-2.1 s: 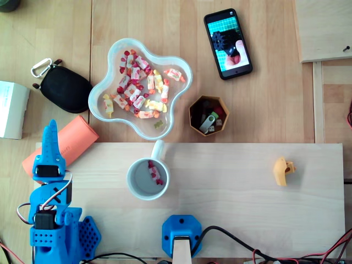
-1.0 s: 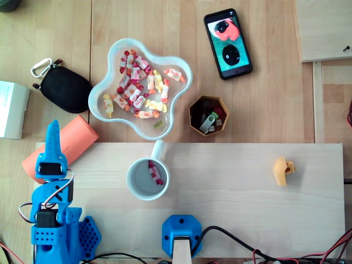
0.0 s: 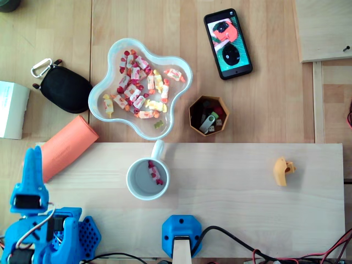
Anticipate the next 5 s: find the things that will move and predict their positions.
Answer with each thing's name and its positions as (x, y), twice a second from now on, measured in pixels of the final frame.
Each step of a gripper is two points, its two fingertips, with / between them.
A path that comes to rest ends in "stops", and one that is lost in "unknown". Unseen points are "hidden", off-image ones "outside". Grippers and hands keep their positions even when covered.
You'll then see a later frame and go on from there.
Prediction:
gripper: (38, 145)/(33, 140) (31, 142)/(28, 128) (37, 112)/(36, 88) (102, 118)/(118, 93) (107, 128)/(126, 106) (112, 129)/(141, 124) (120, 129)/(148, 139) (116, 116)/(143, 132) (116, 101)/(143, 118) (117, 85)/(144, 101) (116, 78)/(143, 92)

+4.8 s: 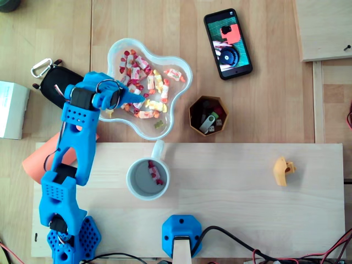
gripper: (115, 80)/(141, 96) (123, 73)/(151, 81) (123, 71)/(151, 79) (124, 80)/(151, 87) (125, 74)/(151, 82) (128, 65)/(154, 72) (128, 69)/(155, 74) (124, 77)/(150, 81) (124, 75)/(139, 78) stops

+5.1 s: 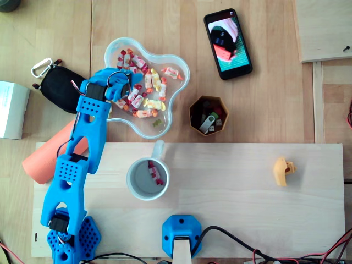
orange wrapped candy: (127, 61) (127, 61) (127, 61) (127, 61) (125, 59) (126, 59) (122, 64) (125, 67) (127, 71) (127, 79) (123, 79)
gripper: (123, 71)/(139, 74) (125, 66)/(140, 69) (125, 67)/(140, 69) (125, 70)/(140, 73) (125, 70)/(132, 72) (128, 71)/(133, 72) (124, 76)/(130, 77) (125, 80)/(131, 81) (128, 82)/(133, 84) (128, 93)/(134, 94) (125, 92)/(131, 93)

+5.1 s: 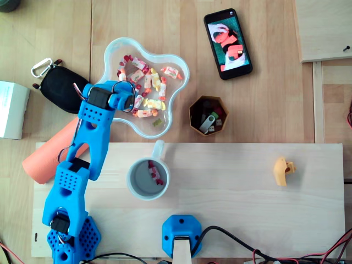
pink wrapped candy: (137, 101) (137, 101) (137, 101) (137, 101) (137, 101) (140, 101) (142, 101) (144, 101) hidden hidden (145, 100)
orange wrapped candy: (123, 79) (124, 80) (124, 84) (124, 84) (124, 84) (124, 86) (124, 88) stops
gripper: (126, 91)/(131, 92) (126, 89)/(133, 90) (126, 89)/(133, 90) (126, 89)/(133, 90) (126, 89)/(133, 90) (126, 89)/(135, 90) (126, 89)/(139, 91) (129, 99)/(141, 101) (141, 105)/(153, 108) (142, 100)/(154, 103) (138, 97)/(150, 101)

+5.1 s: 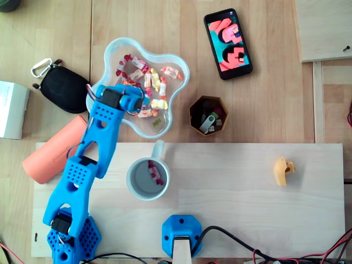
gripper: (133, 96)/(144, 99) (132, 98)/(144, 101) (138, 100)/(150, 104) (138, 101)/(149, 104) (138, 101)/(149, 104) (143, 94)/(150, 96) (143, 93)/(154, 96) (143, 93)/(147, 94) (131, 85)/(136, 86) (147, 116)/(152, 117) (141, 154)/(146, 155)

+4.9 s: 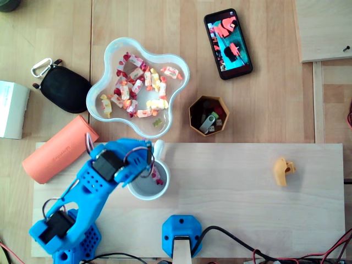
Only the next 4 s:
gripper: (142, 147)/(147, 148) (141, 170)/(145, 171) (140, 170)/(155, 173) (140, 171)/(165, 176) (109, 134)/(134, 130) (101, 93)/(117, 78) (42, 102)/(33, 86) (49, 113)/(40, 110) (48, 115)/(40, 114)

